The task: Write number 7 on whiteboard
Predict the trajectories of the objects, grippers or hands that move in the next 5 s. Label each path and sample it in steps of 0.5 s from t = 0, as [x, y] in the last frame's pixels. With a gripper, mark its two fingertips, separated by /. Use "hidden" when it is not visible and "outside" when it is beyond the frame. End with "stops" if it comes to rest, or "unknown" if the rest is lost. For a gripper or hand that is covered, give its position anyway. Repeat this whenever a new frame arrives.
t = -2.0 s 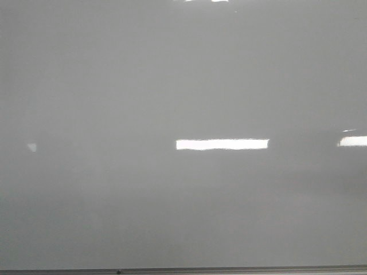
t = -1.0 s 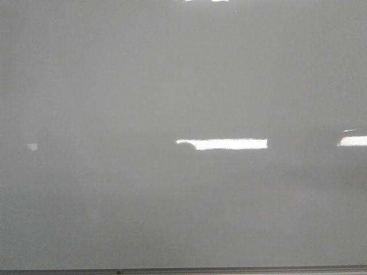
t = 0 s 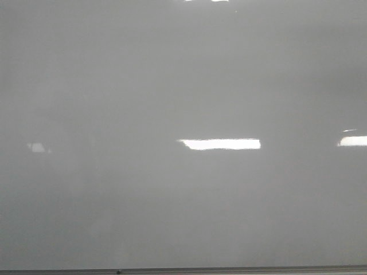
black-capped white marker with taped red magnet: hidden hidden hidden hidden [1, 53] [1, 38] hidden [10, 26] [139, 69] [164, 76] [174, 81]
left gripper: outside outside outside outside outside outside outside outside [114, 113]/[116, 95] [132, 123]/[135, 102] [139, 128]/[143, 108]
right gripper: outside outside outside outside outside outside outside outside outside [219, 86]/[213, 50] [215, 78]/[208, 50]

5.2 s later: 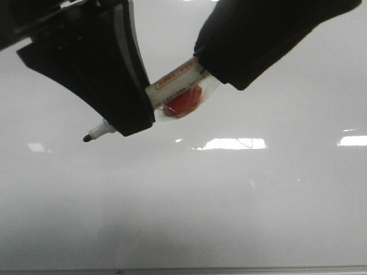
black-capped white marker with taped red magnet: [174, 82] [261, 56] [290, 29] [236, 10] [224, 34] [236, 57] [242, 56] [248, 37] [255, 27] [255, 28] [150, 17]
left gripper: [139, 129]/[143, 109] outside outside outside outside outside outside outside [163, 64]/[161, 35] [231, 86]/[222, 59] [127, 60]/[119, 43]
right gripper: [211, 72]/[204, 50] [295, 46]/[291, 28] [325, 22]/[321, 9] [269, 10]/[263, 2] [243, 34]/[239, 21] [255, 61]/[252, 49] [266, 58]/[264, 44] [294, 35]/[290, 18] [324, 22]/[317, 4] [325, 23]/[317, 5] outside

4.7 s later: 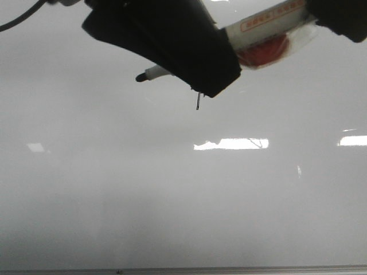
black-capped white marker with taped red magnet: [256, 29] [84, 9] hidden hidden hidden hidden hidden hidden hidden hidden hidden
left gripper: [227, 85]/[221, 57] [63, 44]/[54, 34] outside outside outside outside outside outside outside outside outside

